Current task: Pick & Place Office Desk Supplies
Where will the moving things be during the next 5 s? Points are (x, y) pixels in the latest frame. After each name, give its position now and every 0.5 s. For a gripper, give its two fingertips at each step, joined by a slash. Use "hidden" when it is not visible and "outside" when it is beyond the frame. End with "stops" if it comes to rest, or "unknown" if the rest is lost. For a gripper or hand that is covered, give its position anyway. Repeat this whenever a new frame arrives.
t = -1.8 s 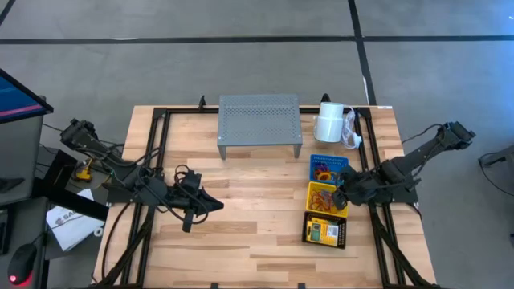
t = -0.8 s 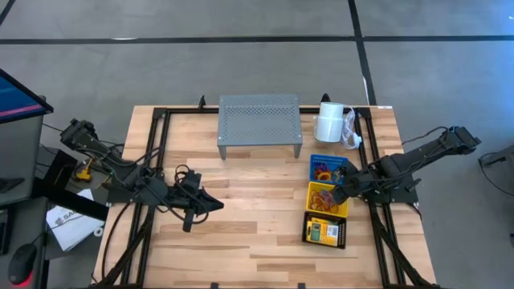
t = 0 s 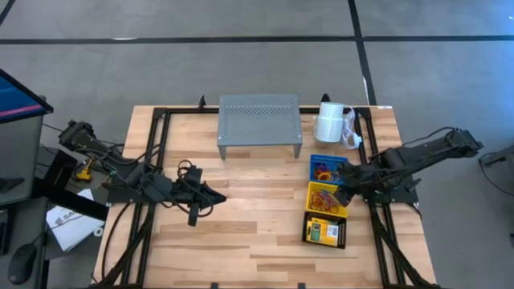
robot's left gripper: (226, 198)/(226, 199) (226, 200)/(226, 201) (229, 190)/(229, 191) (231, 183)/(231, 184) (229, 188)/(229, 188) (228, 189)/(228, 189) (228, 187)/(228, 187) (228, 187)/(228, 188) (227, 190)/(227, 191) (225, 197)/(225, 198) (225, 198)/(225, 198)
robot's right gripper: (336, 197)/(339, 194) (330, 198)/(332, 195) (342, 190)/(344, 189) (344, 169)/(346, 169) (339, 160)/(349, 161) (326, 167)/(334, 168) (310, 185)/(316, 185) (305, 217)/(311, 218) (298, 232)/(304, 232) (298, 231)/(305, 231) (301, 230)/(308, 230)

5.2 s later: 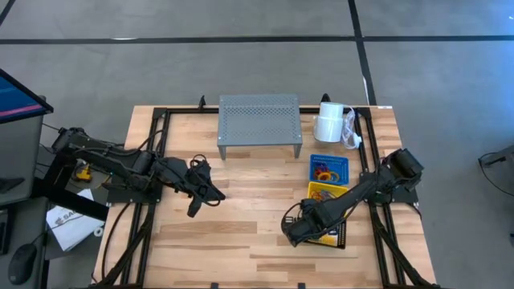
black basket with yellow box: (324, 230) (324, 230) (323, 230) (319, 231) (313, 234) (305, 235) (296, 235) (292, 231) (287, 223) (282, 218) (280, 211)
robot's left gripper: (225, 198)/(225, 198) (225, 198)/(225, 198) (224, 198)/(224, 198) (223, 197)/(223, 197) (224, 197)/(224, 197) (225, 192)/(225, 192) (227, 185)/(227, 185) (229, 178)/(229, 179) (230, 178)/(230, 178) (231, 174)/(231, 175) (231, 173)/(231, 174)
robot's right gripper: (301, 230)/(308, 230) (299, 225)/(306, 225) (297, 227)/(304, 227) (299, 228)/(300, 228) (288, 242)/(289, 241) (285, 243)/(285, 243) (284, 251)/(284, 250) (284, 249)/(284, 248) (283, 242)/(283, 241) (283, 241)/(283, 241) (282, 227)/(282, 226)

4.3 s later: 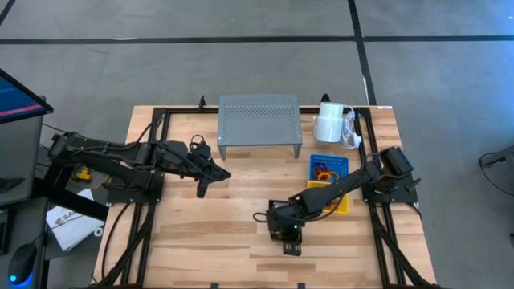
black basket with yellow box: (284, 221) (280, 214) (280, 206) (280, 201) (280, 201) (280, 201) (278, 202) (276, 203) (277, 203) (286, 198) (284, 181)
robot's left gripper: (231, 175)/(231, 175) (231, 174)/(231, 174) (231, 173)/(231, 174) (231, 173)/(231, 174) (231, 173)/(231, 174) (232, 169)/(232, 170) (232, 168)/(232, 169) (232, 168)/(232, 169) (219, 165)/(219, 165) (211, 159)/(211, 160) (210, 156)/(210, 156)
robot's right gripper: (284, 242)/(284, 242) (281, 235)/(281, 235) (279, 220)/(279, 220) (281, 222)/(281, 219) (288, 225)/(288, 217) (287, 223)/(287, 215) (280, 230)/(281, 223) (276, 224)/(276, 224) (281, 224)/(281, 224) (293, 220)/(293, 220) (291, 204)/(291, 204)

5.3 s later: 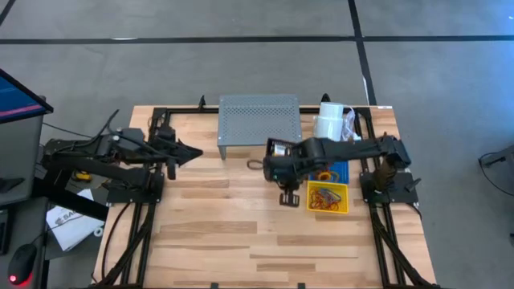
black basket with yellow box: (279, 159) (277, 141) (281, 123) (283, 119) stops
robot's right gripper: (284, 184)/(284, 184) (278, 162)/(278, 162) (286, 142)/(286, 142) (288, 139)/(288, 139) (287, 135)/(287, 135) (288, 137)/(288, 137) (290, 138)/(290, 137) (290, 143)/(290, 135) (284, 135)/(285, 126) (291, 132)/(294, 126) (315, 159)/(320, 155)

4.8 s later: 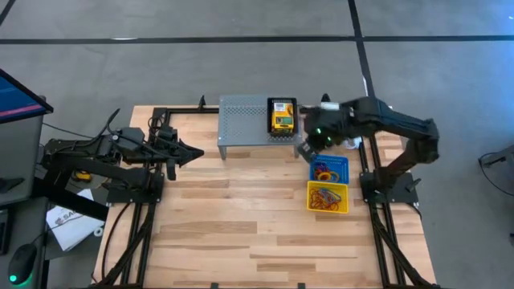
yellow basket with rubber bands: (328, 197) (328, 197) (328, 197) (328, 197) (328, 197) (316, 200) (304, 202) (289, 203) (274, 204) (258, 204) (253, 201)
blue basket with colorful rings: (329, 169) (329, 169) (329, 169) (329, 169) (329, 169) (328, 164) (327, 159) stops
robot's left gripper: (204, 152)/(204, 152) (207, 154)/(208, 154) (213, 157)/(213, 157) (211, 163)/(211, 164) (208, 163)/(208, 164) (208, 163)/(208, 164) (208, 163)/(208, 164) (208, 163)/(208, 164) (209, 163)/(209, 164) (212, 167)/(212, 168) (215, 170)/(215, 171)
robot's right gripper: (306, 141)/(311, 136) (315, 178)/(320, 175) (307, 193)/(315, 190) (302, 196)/(312, 194) (302, 200)/(311, 198) (300, 202)/(305, 201) (293, 210)/(293, 210) (272, 221)/(272, 221) (268, 236)/(268, 236) (259, 229)/(259, 229) (256, 221)/(256, 221)

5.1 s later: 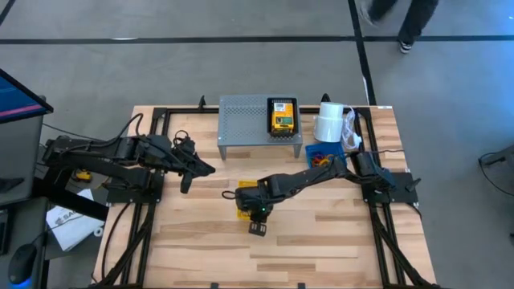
yellow basket with rubber bands: (252, 201) (251, 206) (251, 206) (251, 206) (251, 206) (251, 206) (251, 206) (251, 204) (250, 202) (244, 192) (233, 172)
robot's left gripper: (215, 170)/(215, 171) (215, 170)/(215, 171) (215, 178)/(214, 181) (233, 207)/(230, 216) (242, 219)/(239, 229) (247, 223)/(245, 235) (250, 221)/(248, 233) (252, 220)/(251, 227) (248, 224)/(248, 224) (242, 213)/(242, 213) (231, 194)/(231, 194)
robot's right gripper: (255, 222)/(255, 221) (253, 229)/(255, 223) (247, 221)/(250, 212) (280, 197)/(284, 189) (305, 193)/(309, 186) (312, 196)/(317, 189) (315, 202)/(319, 194) stops

